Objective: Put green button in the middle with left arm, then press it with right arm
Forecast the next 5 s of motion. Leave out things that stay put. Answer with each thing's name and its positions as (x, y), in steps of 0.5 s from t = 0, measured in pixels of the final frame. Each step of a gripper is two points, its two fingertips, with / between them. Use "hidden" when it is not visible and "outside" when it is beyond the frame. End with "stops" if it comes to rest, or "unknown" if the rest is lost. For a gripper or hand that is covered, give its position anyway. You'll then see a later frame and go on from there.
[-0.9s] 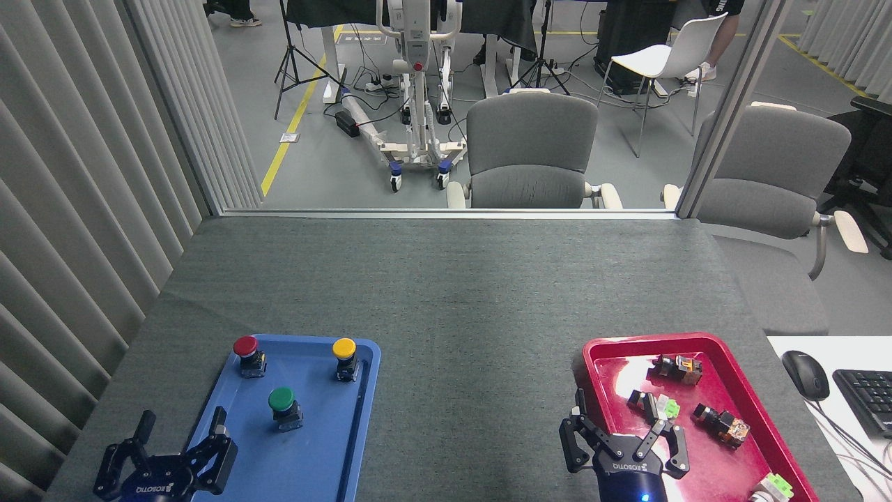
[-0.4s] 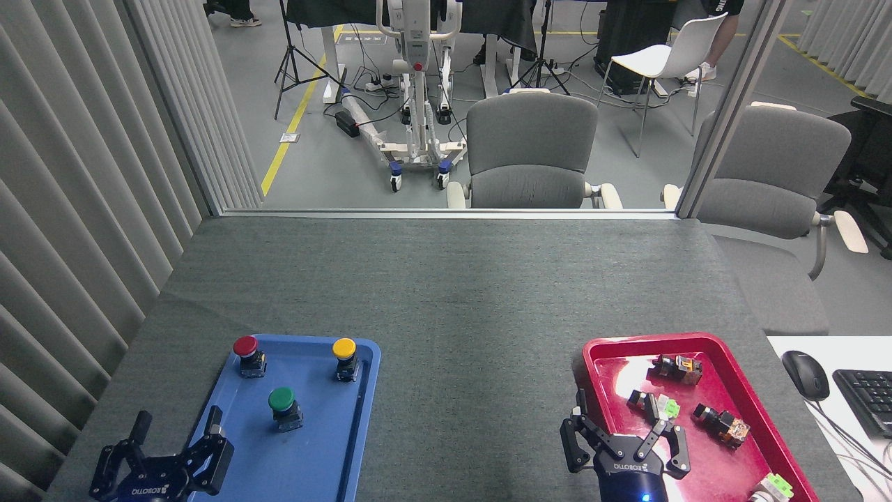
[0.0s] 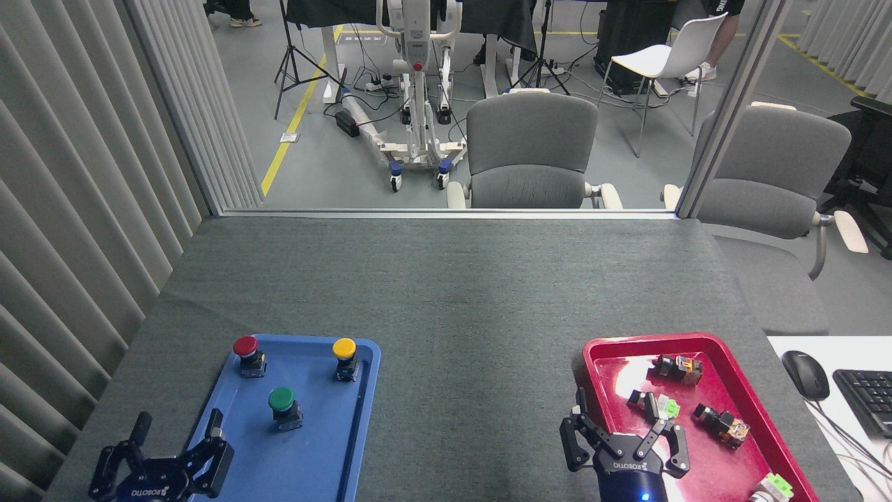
green push button: (284, 409) (284, 409) (284, 409) (284, 409) (284, 409) (284, 409) (277, 407) (305, 395) (422, 394) (463, 402) (467, 408)
robot's left gripper: (147, 408)/(213, 405) (151, 406)/(216, 405) (152, 407)/(217, 406) (155, 410)/(220, 409) (248, 410)/(304, 418) (258, 407)/(311, 409) (270, 395)/(293, 395) (298, 373)/(298, 373) (468, 391)/(468, 391) (467, 384)/(479, 391) (463, 389)/(488, 405)

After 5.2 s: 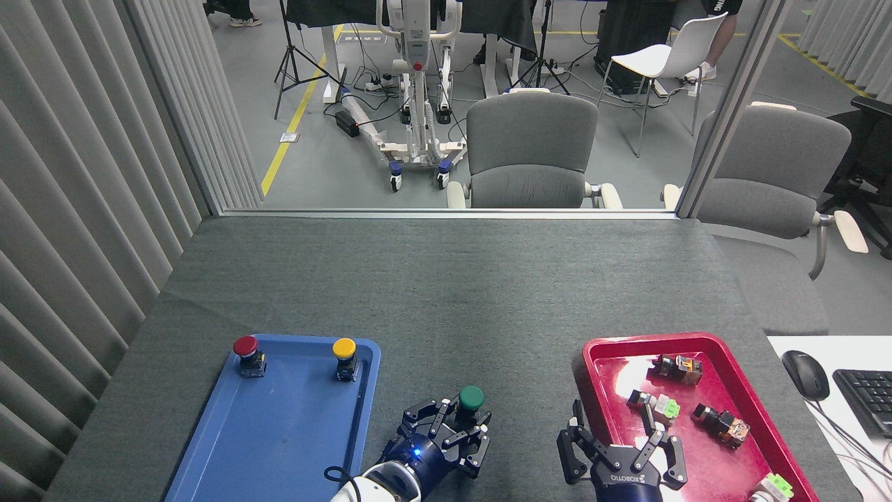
robot's left gripper: (457, 389)/(496, 414) (458, 390)/(502, 419) (301, 375)/(352, 387) (145, 413)/(208, 411) (142, 414)/(205, 412) (141, 413)/(205, 411) (140, 413)/(203, 411) (143, 408)/(207, 406) (106, 407)/(173, 401) (70, 420)/(141, 408) (79, 424)/(148, 413)
robot's right gripper: (642, 404)/(579, 401) (633, 400)/(574, 399) (562, 379)/(544, 381) (486, 379)/(486, 379) (467, 389)/(467, 389) (468, 398)/(467, 398) (506, 374)/(451, 387) (583, 389)/(524, 386) (642, 410)/(579, 406) (647, 418)/(584, 414) (661, 419)/(597, 417)

